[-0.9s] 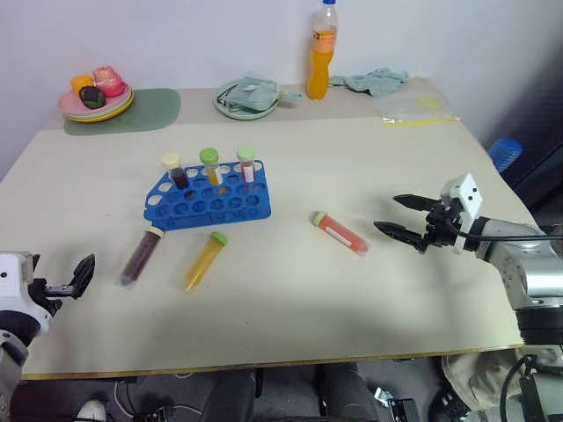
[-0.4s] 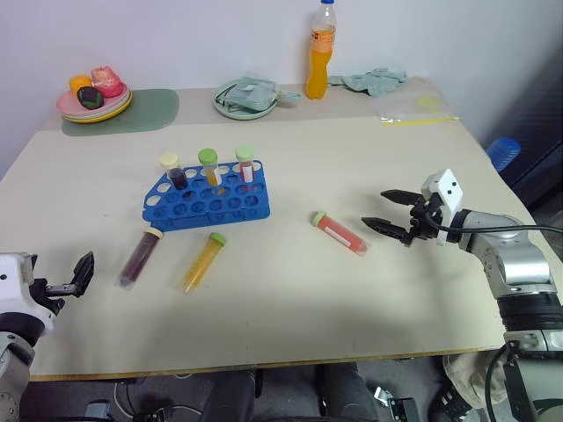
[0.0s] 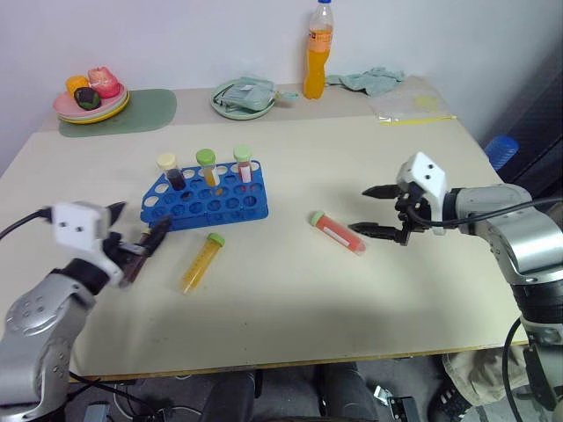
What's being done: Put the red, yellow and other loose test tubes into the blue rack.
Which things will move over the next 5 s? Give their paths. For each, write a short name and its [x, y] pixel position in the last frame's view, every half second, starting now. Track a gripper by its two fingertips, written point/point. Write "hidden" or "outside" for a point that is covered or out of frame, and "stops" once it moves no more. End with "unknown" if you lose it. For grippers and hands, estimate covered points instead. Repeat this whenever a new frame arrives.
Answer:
red test tube with green cap: [340, 233] [340, 233] [330, 221] [255, 176] [238, 174] [236, 177] [236, 177] [242, 188] [245, 190] stops
left gripper: [127, 202]/[171, 216] [236, 252]/[260, 286] [243, 260]/[268, 297] [185, 233]/[221, 251] [165, 224]/[204, 237] [160, 226]/[200, 239] [156, 234]/[195, 245] [148, 232]/[188, 244] [133, 219]/[173, 231] [175, 237]/[203, 254] [190, 248]/[207, 258]
right gripper: [347, 226]/[361, 193] [325, 232]/[340, 195] [321, 223]/[333, 207] [245, 179]/[260, 167] [228, 176]/[244, 167] [225, 177]/[241, 169] [226, 177]/[241, 170] [221, 183]/[248, 157] [241, 188]/[266, 157] [275, 255]/[283, 214] [278, 275]/[282, 230]

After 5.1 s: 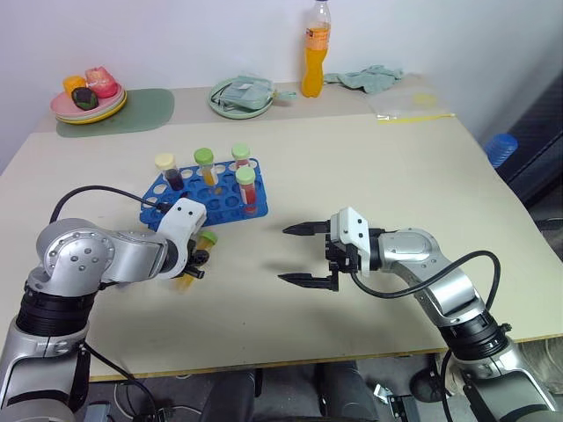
yellow test tube with green cap: [196, 261] [170, 206] [198, 169] [215, 178] [213, 184] [211, 190] [211, 193] stops
dark purple test tube with cream cap: [138, 258] [142, 256] [142, 256] [142, 256] [140, 257] [138, 259] [136, 256] [121, 247] [106, 238] [106, 180] [169, 171]
left gripper: [192, 250]/[206, 258] [162, 190]/[184, 200] [186, 159]/[206, 159] [206, 167]/[223, 166] [165, 170]/[195, 171] [124, 172]/[166, 176] [88, 198]/[136, 203] [89, 211]/[125, 216] [89, 225]/[114, 229] [93, 178]/[116, 176] [157, 164]/[177, 162]
right gripper: [277, 276]/[281, 231] [271, 280]/[275, 235] [267, 275]/[273, 232] [267, 273]/[274, 230] [266, 272]/[274, 230] [265, 271]/[273, 229] [263, 273]/[271, 230] [262, 276]/[269, 232] [261, 278]/[267, 235] [257, 280]/[264, 236] [255, 277]/[262, 234]

